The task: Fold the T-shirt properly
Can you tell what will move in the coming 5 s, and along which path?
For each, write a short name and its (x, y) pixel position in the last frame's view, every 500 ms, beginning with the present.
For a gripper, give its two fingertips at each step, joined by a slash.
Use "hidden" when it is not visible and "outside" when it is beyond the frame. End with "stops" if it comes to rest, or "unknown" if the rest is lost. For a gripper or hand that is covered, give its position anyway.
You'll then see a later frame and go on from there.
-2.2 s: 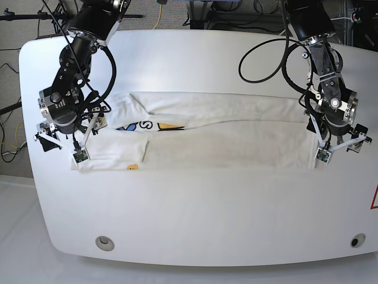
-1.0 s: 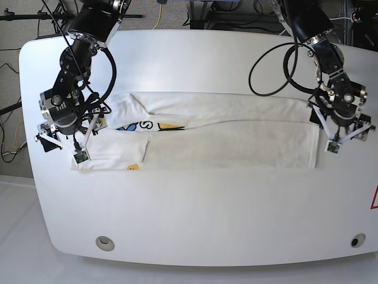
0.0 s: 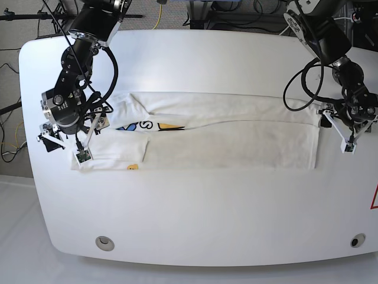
robot's left gripper: (347, 130)/(325, 126) (339, 134)/(319, 133) (334, 133)/(314, 131) (334, 133)/(313, 131) (337, 132)/(316, 130) (334, 137)/(313, 135) (337, 144)/(318, 144) (341, 146)/(320, 145) (334, 145)/(314, 143) (321, 142)/(302, 142) (315, 146)/(297, 146)

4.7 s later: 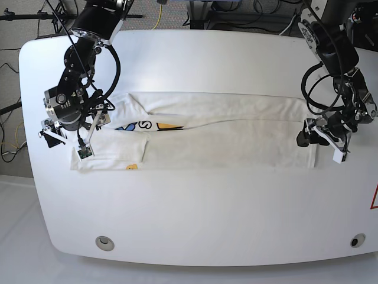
white printed T-shirt: (193, 132) (193, 132) (193, 132) (193, 131) (192, 131) (189, 133) (185, 134) (177, 132) (173, 132) (168, 132) (163, 132)
robot's left gripper: (319, 143)/(301, 144) (305, 148)/(295, 147) (299, 149)/(283, 148) (294, 147)/(293, 147) (294, 155)/(292, 154) (290, 156)/(289, 155) (260, 162)/(258, 161) (239, 140)/(238, 138) (227, 139)/(226, 138) (212, 144)/(211, 142) (197, 142)/(196, 140)

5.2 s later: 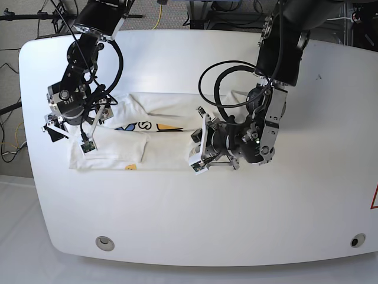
white printed T-shirt: (161, 132) (158, 131) (156, 131) (155, 129) (155, 127) stops
robot's left gripper: (194, 140)/(193, 139) (184, 132)/(183, 131) (165, 140)/(158, 125) (167, 154)/(157, 137) (170, 169)/(157, 144) (205, 151)/(193, 128) (224, 141)/(211, 123) (219, 136)/(206, 117) (224, 134)/(210, 115) stops
robot's right gripper: (98, 122)/(69, 132) (98, 122)/(69, 132) (100, 123)/(71, 133) (98, 123)/(69, 133) (98, 122)/(69, 129) (107, 123)/(80, 127) (110, 119)/(84, 120) (113, 127)/(89, 127) (103, 131)/(79, 131) (99, 129)/(76, 127) (88, 132)/(66, 126)

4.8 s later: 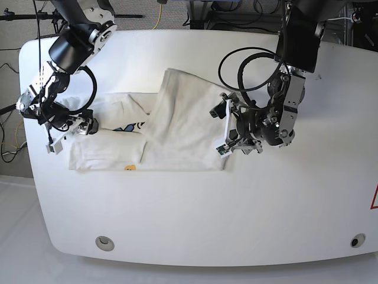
white printed T-shirt: (154, 127) (148, 127) stops
robot's right gripper: (95, 130)/(73, 126) (89, 137)/(68, 131) (80, 138)/(62, 131) (68, 139)/(50, 131) (65, 128)/(47, 119) (61, 132)/(46, 121) (59, 138)/(45, 126) (69, 140)/(57, 128) (79, 142)/(66, 131) (84, 140)/(71, 130) (88, 139)/(75, 128)

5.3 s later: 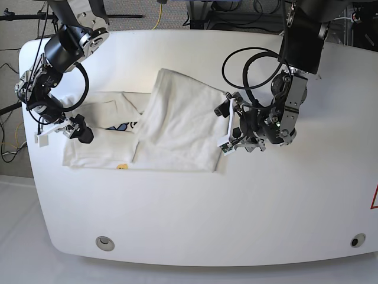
white printed T-shirt: (148, 127) (149, 126) (149, 122) (148, 122) (155, 122) (165, 122) (172, 123) (178, 123) (184, 123) (186, 122) (190, 122)
robot's left gripper: (230, 132)/(217, 113) (231, 133)/(218, 114) (231, 132)/(218, 114) (222, 131)/(211, 111) (219, 131)/(207, 112) (220, 128)/(207, 110) (224, 126)/(212, 107) (224, 127)/(211, 108) (224, 127)/(211, 109) (223, 127)/(210, 109) (228, 129)/(215, 111)
robot's right gripper: (91, 139)/(77, 128) (96, 129)/(94, 128) (94, 124)/(92, 123) (94, 124)/(92, 123) (110, 129)/(108, 129) (146, 137)/(143, 138) (142, 146)/(140, 146) (171, 145)/(169, 146) (175, 142)/(173, 142) (181, 139)/(179, 140) (205, 135)/(193, 143)

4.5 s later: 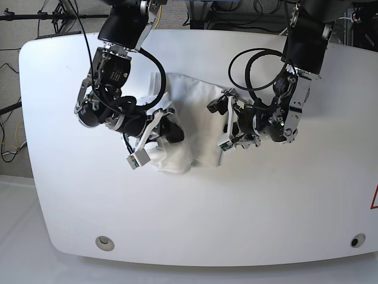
white printed T-shirt: (186, 122) (190, 122) (193, 121) (194, 121) (195, 120) (197, 120) (197, 120) (197, 120) (197, 119) (201, 117) (206, 113)
robot's left gripper: (223, 127)/(210, 109) (228, 129)/(215, 111) (228, 129)/(216, 111) (229, 128)/(216, 110) (245, 129)/(231, 111) (258, 148)/(242, 129) (261, 147)/(244, 129) (249, 140)/(233, 121) (249, 134)/(233, 115) (257, 132)/(241, 113) (257, 137)/(242, 117)
robot's right gripper: (180, 139)/(178, 140) (203, 136)/(192, 142) (213, 130)/(193, 144) (189, 145)/(170, 154) (230, 132)/(213, 148) (226, 130)/(206, 149) (174, 133)/(156, 143) (181, 129)/(164, 138) (176, 133)/(159, 145) (179, 120)/(162, 131) (188, 121)/(171, 134)

